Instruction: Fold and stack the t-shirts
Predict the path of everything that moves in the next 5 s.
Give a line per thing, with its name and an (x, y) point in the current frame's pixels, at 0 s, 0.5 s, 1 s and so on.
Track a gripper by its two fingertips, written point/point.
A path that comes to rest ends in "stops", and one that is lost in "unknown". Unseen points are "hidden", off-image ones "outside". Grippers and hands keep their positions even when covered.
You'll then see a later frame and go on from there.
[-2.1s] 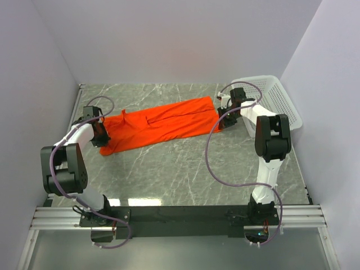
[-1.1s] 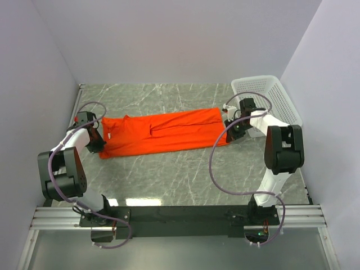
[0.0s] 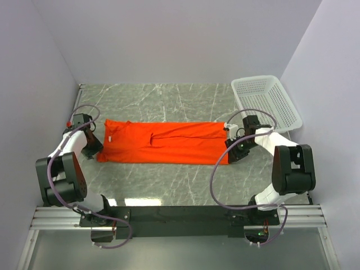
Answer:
orange t-shirt: (165, 142) (165, 142) (165, 142) (165, 142) (170, 138) (176, 133) (176, 129) (174, 129) (171, 134) (165, 142) (157, 150)
robot's left gripper: (93, 157)/(100, 152) (95, 138)/(102, 131) (127, 129)/(127, 129) (133, 132)/(133, 132) (139, 122)/(139, 122) (155, 104)/(155, 104) (137, 98)/(147, 94) (96, 130)/(113, 123) (93, 134)/(110, 127) stops
robot's right gripper: (228, 162)/(232, 160) (223, 145)/(227, 140) (208, 140)/(208, 140) (208, 139)/(208, 139) (211, 136)/(211, 136) (212, 137)/(212, 137) (194, 147)/(194, 146) (191, 148)/(191, 147) (190, 152)/(190, 152) (166, 169)/(166, 169) (148, 174)/(148, 173)

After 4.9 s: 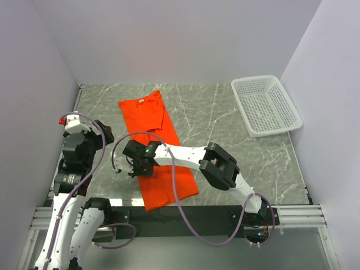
robot's left gripper: (91, 134)/(109, 127) (113, 139)/(127, 133) (142, 173)/(155, 172) (153, 206)/(167, 218) (152, 204)/(162, 214) (152, 201)/(159, 206) (158, 206)/(159, 206) stops
robot's right gripper: (145, 176)/(145, 175) (189, 153)/(189, 143) (206, 172)/(203, 160) (209, 175)/(204, 164) (209, 176)/(205, 165) (209, 177)/(205, 166) (209, 181)/(204, 171) (200, 193)/(194, 183) (196, 192)/(190, 182) (197, 185)/(192, 174) (203, 195)/(196, 185)

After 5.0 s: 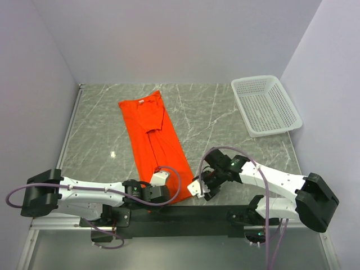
orange t-shirt: (157, 150) (157, 150) (157, 153) (156, 152) (155, 141) (154, 140) (153, 137) (152, 135) stops
robot's left gripper: (158, 206)/(159, 206) (159, 206)/(159, 206) (162, 210)/(162, 210) (164, 204)/(164, 204) (169, 177)/(169, 177) (156, 163)/(156, 163) (147, 149)/(147, 149) (143, 144)/(143, 144) (140, 140)/(140, 140) (138, 136)/(138, 136) (137, 134)/(137, 134)
robot's right gripper: (202, 195)/(196, 186) (197, 199)/(190, 191) (191, 194)/(191, 193) (194, 188)/(194, 188) (187, 165)/(187, 165) (177, 148)/(177, 148) (169, 139)/(169, 139) (165, 131)/(165, 131) (163, 125)/(163, 125) stops

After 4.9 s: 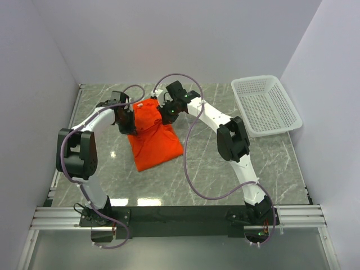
robot's left gripper: (137, 134)/(137, 134) (131, 132)/(139, 130) (126, 127)/(135, 123) (133, 139)/(141, 135) (133, 134)/(134, 134) (123, 135)/(127, 134) (118, 129)/(125, 128) (127, 138)/(133, 136) (127, 138)/(129, 137) (124, 134)/(127, 133) (120, 127)/(132, 124)
robot's right gripper: (163, 123)/(163, 123) (162, 122)/(166, 117) (167, 123)/(171, 118) (169, 130)/(172, 126) (168, 130)/(172, 126) (168, 130)/(172, 126) (168, 131)/(172, 127) (168, 131)/(171, 127) (168, 131)/(171, 127) (168, 131)/(172, 127) (190, 157)/(186, 146)

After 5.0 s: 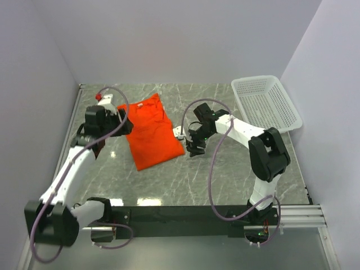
orange t-shirt: (151, 133) (151, 133) (151, 133) (151, 133) (151, 133) (150, 133) (150, 134) (151, 139) (157, 150) (156, 149) (156, 144)
robot's left gripper: (121, 127)/(133, 125) (139, 146)/(146, 159) (145, 158)/(147, 171) (143, 159)/(143, 163) (142, 160)/(142, 160) (143, 161)/(143, 161) (144, 162)/(144, 162) (148, 171)/(148, 171) (150, 183)/(150, 183) (146, 162)/(146, 162) (138, 141)/(138, 141)
robot's right gripper: (190, 156)/(186, 145) (192, 150)/(187, 139) (190, 151)/(186, 140) (187, 155)/(182, 144) (186, 159)/(179, 148) (180, 161)/(175, 152) (176, 152)/(176, 152) (180, 155)/(180, 155) (184, 166)/(184, 166) (167, 135)/(167, 135) (161, 121)/(161, 121)

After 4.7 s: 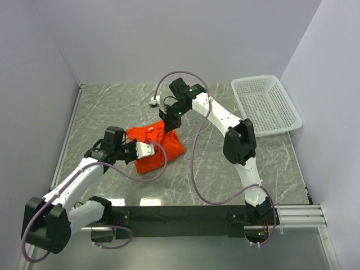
orange t-shirt: (156, 147) (156, 142) (156, 136) (154, 134) stops
robot's left gripper: (143, 153)/(143, 153) (136, 133)/(136, 133) (133, 131)/(133, 131) (131, 125)/(134, 130) (116, 100)/(133, 105) (136, 122)/(143, 121) (131, 127)/(137, 125) (123, 124)/(129, 121) (138, 132)/(143, 128) (141, 146)/(145, 143) (126, 134)/(135, 126)
robot's right gripper: (165, 131)/(165, 131) (160, 114)/(160, 114) (159, 113)/(159, 113) (159, 110)/(159, 110) (155, 111)/(163, 105) (160, 132)/(161, 131) (166, 132)/(167, 132) (169, 134)/(171, 133) (175, 123)/(177, 121) (179, 134)/(181, 132) (186, 127)/(188, 124)

